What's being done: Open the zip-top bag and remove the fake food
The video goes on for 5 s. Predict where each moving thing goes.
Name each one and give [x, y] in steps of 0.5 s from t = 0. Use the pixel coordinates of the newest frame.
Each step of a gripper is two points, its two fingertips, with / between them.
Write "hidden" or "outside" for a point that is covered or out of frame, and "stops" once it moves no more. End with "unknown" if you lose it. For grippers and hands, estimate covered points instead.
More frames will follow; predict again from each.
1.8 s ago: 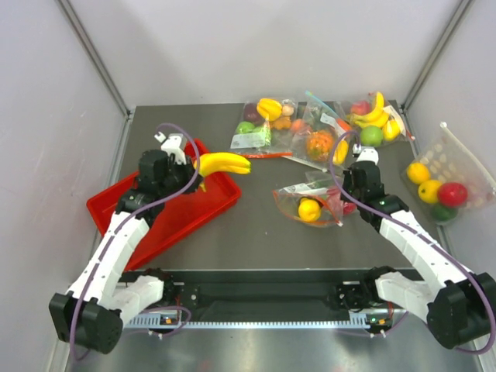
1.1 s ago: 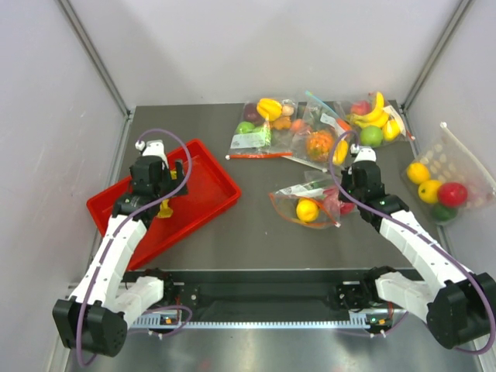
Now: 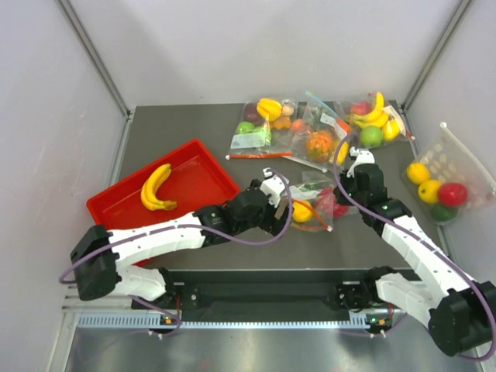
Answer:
yellow pear: [301, 211] [301, 209] [303, 206] [303, 203] [303, 202] [301, 201] [296, 198] [261, 190] [212, 179] [201, 198] [209, 202]
robot's left gripper: [267, 204]/[289, 221] [290, 205]/[311, 221] [290, 202]/[312, 216] [286, 194]/[309, 207] [290, 197]/[311, 210] [292, 203]/[308, 213] [288, 196]/[304, 207] [258, 192]/[275, 200] [195, 179]/[214, 178] [181, 188]/[206, 184] [189, 187]/[215, 186]
robot's right gripper: [335, 190]/[335, 190] [335, 193]/[335, 193] [337, 199]/[337, 199] [336, 201]/[337, 201] [335, 202]/[335, 202] [333, 204]/[333, 204] [334, 202]/[334, 202] stops

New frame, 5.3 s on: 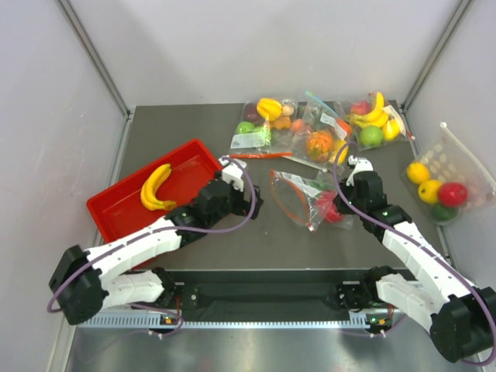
robot's left gripper: [238, 190]/[262, 200] [282, 194]/[303, 209] [294, 196]/[312, 212] [289, 208]/[305, 228] [297, 199]/[313, 219] [299, 199]/[316, 218] [303, 198]/[318, 218] [300, 192]/[317, 210] [302, 183]/[322, 195] [305, 192]/[325, 200] [299, 202]/[319, 209]
robot's right gripper: [335, 200]/[335, 200] [337, 200]/[337, 200] [339, 202]/[339, 202] [341, 204]/[341, 204] [341, 205]/[343, 205] [335, 200]/[353, 201] [331, 197]/[339, 198] [332, 196]/[332, 196] stops

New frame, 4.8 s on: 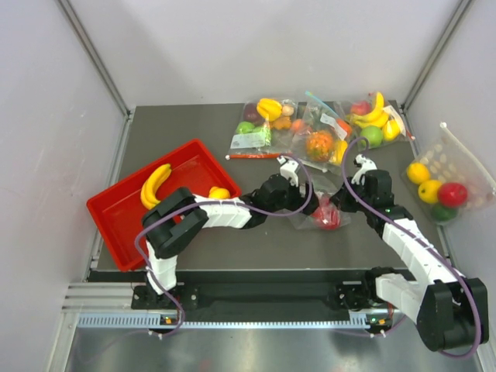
pink dragon fruit: [325, 211] [325, 210] [325, 210] [324, 210] [324, 210] [324, 211] [325, 212] [325, 214] [315, 215] [301, 212] [291, 204]
clear zip-top bag with orange seal: [318, 202] [316, 203] [317, 202] [316, 202] [315, 202] [315, 203] [316, 204] [316, 206] [311, 206] [303, 204] [295, 200]
robot's left gripper: [301, 196]/[321, 203] [300, 205]/[320, 212] [305, 199]/[322, 203] [295, 198]/[310, 199] [297, 197]/[311, 199] [297, 200]/[309, 204] [304, 202]/[312, 204] [310, 206]/[310, 206] [296, 199]/[296, 199] [286, 192]/[286, 192] [280, 181]/[280, 181]
robot's right gripper: [332, 199]/[332, 199] [332, 200]/[332, 200] [333, 199]/[333, 199] [332, 200]/[332, 200] [332, 200]/[332, 200] [332, 200]/[332, 200] [332, 201]/[332, 201] [332, 201]/[332, 201] [332, 208]/[332, 208] [326, 211]/[326, 211] [308, 221]/[309, 221]

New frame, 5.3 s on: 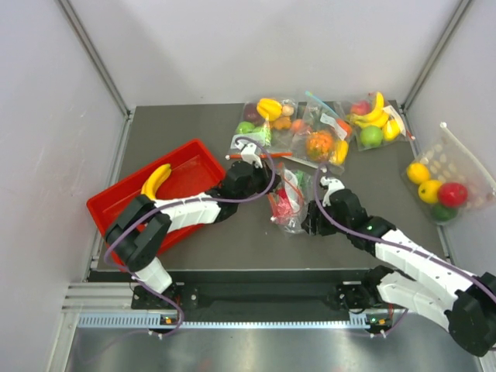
pink dragon fruit: [288, 202] [286, 212] [284, 218] [281, 221] [278, 224] [271, 222] [264, 219] [261, 217] [262, 214] [262, 210] [258, 189]
clear zip-top bag with orange seal: [291, 199] [291, 211] [289, 217] [285, 220] [281, 223] [275, 219] [268, 214] [266, 212] [266, 212] [271, 207] [273, 188]
robot's left gripper: [281, 177]/[281, 177] [290, 193]/[290, 193] [289, 199]/[289, 199] [288, 207]/[288, 207] [283, 207]/[283, 207] [263, 198]/[263, 198] [252, 193]/[252, 193] [262, 192]/[262, 192] [262, 195]/[262, 195] [258, 193]/[258, 193] [237, 173]/[237, 173]
robot's right gripper: [302, 225]/[315, 223] [307, 184]/[328, 179] [305, 207]/[320, 197] [297, 208]/[310, 196] [298, 206]/[298, 206] [303, 202]/[303, 202] [305, 208]/[312, 203] [297, 222]/[307, 202] [298, 227]/[303, 211] [311, 197]/[311, 197] [318, 188]/[318, 188]

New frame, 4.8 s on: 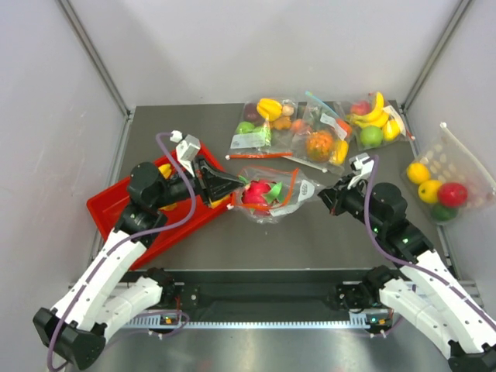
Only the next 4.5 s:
pink dragon fruit: [260, 195] [254, 181] [253, 160] [248, 142] [234, 133] [197, 164] [187, 188] [197, 191] stops
clear zip-top bag with orange seal: [274, 194] [272, 181] [270, 184] [269, 186] [268, 184] [279, 178] [284, 203] [298, 207] stops
robot's left gripper: [244, 181]/[244, 181] [237, 164]/[237, 164] [241, 135]/[241, 135] [231, 119]/[231, 119] [219, 112]/[219, 112] [187, 147]/[187, 147] [183, 170]/[183, 170] [167, 171]/[194, 165] [162, 158]/[191, 154] [156, 161]/[186, 158]
robot's right gripper: [317, 189]/[317, 189] [315, 191]/[315, 191] [303, 203]/[303, 203] [301, 205]/[301, 205] [302, 205]/[302, 205] [317, 201]/[317, 201] [321, 215]/[324, 215] [312, 214]/[338, 209] [326, 185]/[356, 183] [325, 174]/[356, 173]

